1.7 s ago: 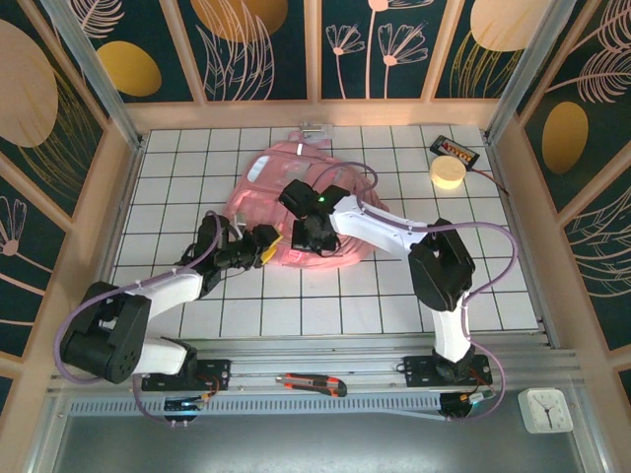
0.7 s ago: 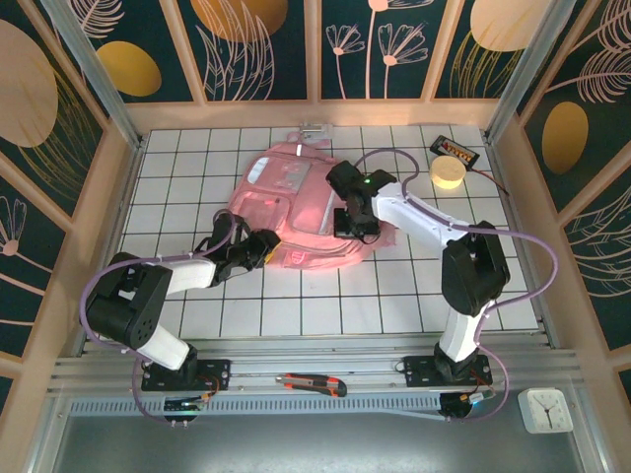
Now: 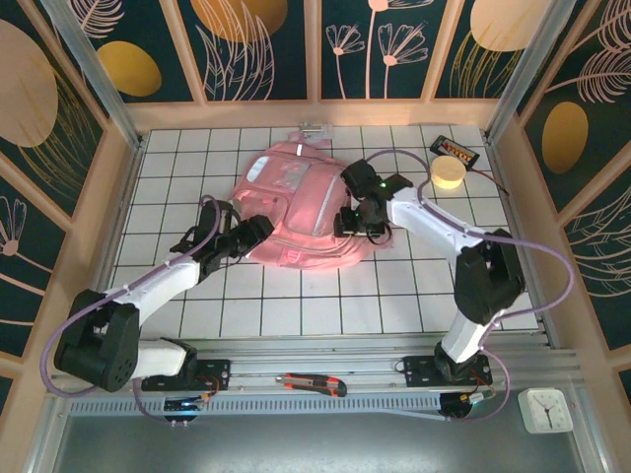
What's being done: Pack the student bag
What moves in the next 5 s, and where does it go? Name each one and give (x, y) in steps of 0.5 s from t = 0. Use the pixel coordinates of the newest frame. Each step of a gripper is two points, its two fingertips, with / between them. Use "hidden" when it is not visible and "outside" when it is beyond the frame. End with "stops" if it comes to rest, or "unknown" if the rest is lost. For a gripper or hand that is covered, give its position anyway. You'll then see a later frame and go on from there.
robot's left gripper: (259, 236)/(271, 226) (260, 234)/(274, 225) (256, 240)/(268, 229) (254, 240)/(266, 229) (254, 241)/(265, 229) (278, 236)/(287, 221) (293, 235)/(297, 219) (299, 230)/(300, 225) (299, 228)/(299, 228) (284, 222)/(284, 222) (273, 222)/(273, 222)
robot's right gripper: (341, 234)/(359, 234) (330, 244)/(348, 241) (334, 242)/(345, 239) (336, 243)/(343, 240) (340, 240)/(340, 240) (338, 241)/(339, 241) (338, 240)/(338, 240) (338, 239)/(338, 239) (339, 238)/(339, 238) (329, 238)/(330, 238) (330, 231)/(331, 230)

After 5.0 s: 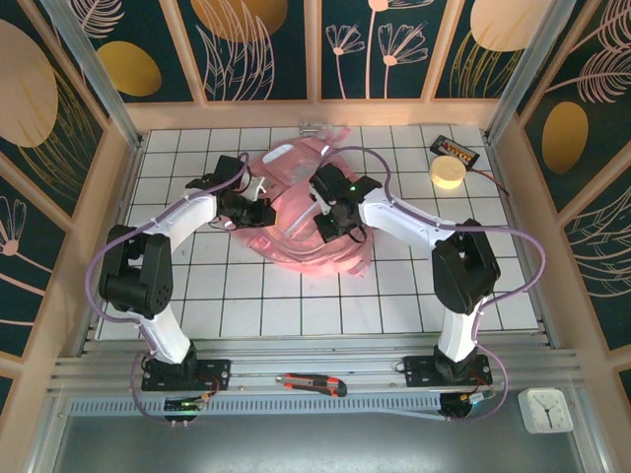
pink backpack: (305, 205) (298, 206) (293, 206) (292, 205) (297, 203) (300, 201) stops
robot's left gripper: (273, 222)/(273, 222) (248, 217)/(267, 211) (226, 257)/(238, 230) (234, 237)/(239, 209) (239, 201)/(246, 175) (233, 207)/(245, 182) (242, 222)/(256, 200) (259, 231)/(269, 213) (266, 229)/(273, 212) (272, 218)/(278, 203) (275, 213)/(276, 212)
robot's right gripper: (331, 231)/(331, 231) (322, 234)/(322, 234) (319, 235)/(319, 235) (316, 236)/(316, 235) (294, 238)/(294, 238) (290, 232)/(290, 232) (296, 227)/(296, 227) stops

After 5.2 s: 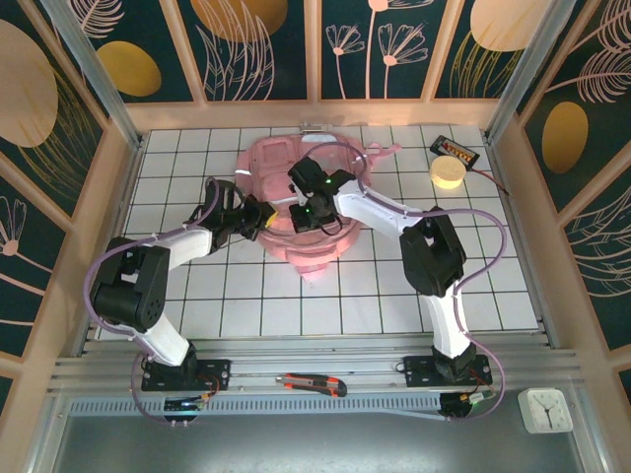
robot's left gripper: (275, 214)/(275, 213) (273, 214)/(273, 213) (261, 215)/(262, 214) (252, 218)/(260, 206) (262, 226)/(273, 200) (279, 223)/(284, 202) (282, 218)/(283, 211) (275, 218)/(276, 218) (271, 220)/(272, 219) (269, 219)/(270, 219) (259, 225)/(270, 206)
robot's right gripper: (302, 227)/(303, 227) (316, 229)/(316, 229) (317, 230)/(318, 230) (322, 232)/(322, 232) (318, 232)/(318, 232) (316, 235)/(316, 235) (316, 234)/(317, 234) (330, 232)/(330, 232) (335, 223)/(335, 223) (335, 216)/(335, 216) (340, 207)/(361, 204)

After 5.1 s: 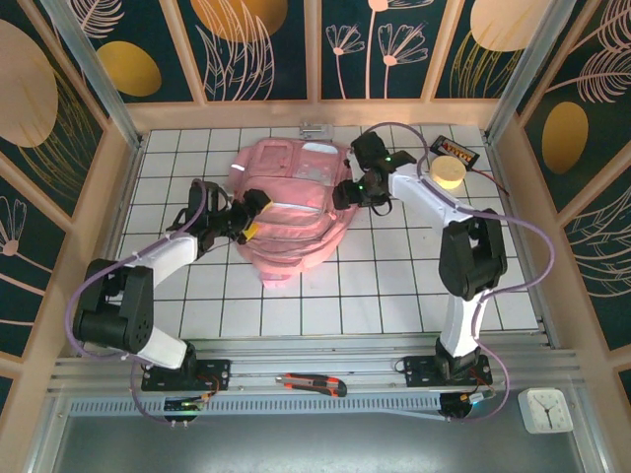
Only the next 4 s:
robot's left gripper: (257, 225)/(270, 203) (245, 211)/(263, 191) (206, 205)/(235, 192) (177, 224)/(210, 212) (163, 230)/(197, 215) (156, 229)/(190, 215) (164, 218)/(199, 209) stops
robot's right gripper: (340, 204)/(361, 202) (341, 173)/(366, 174) (355, 179)/(388, 171) (411, 168)/(445, 170) (428, 205)/(459, 211) (426, 216)/(457, 221) (420, 214)/(452, 215) (422, 211)/(455, 214) (424, 211)/(457, 214)

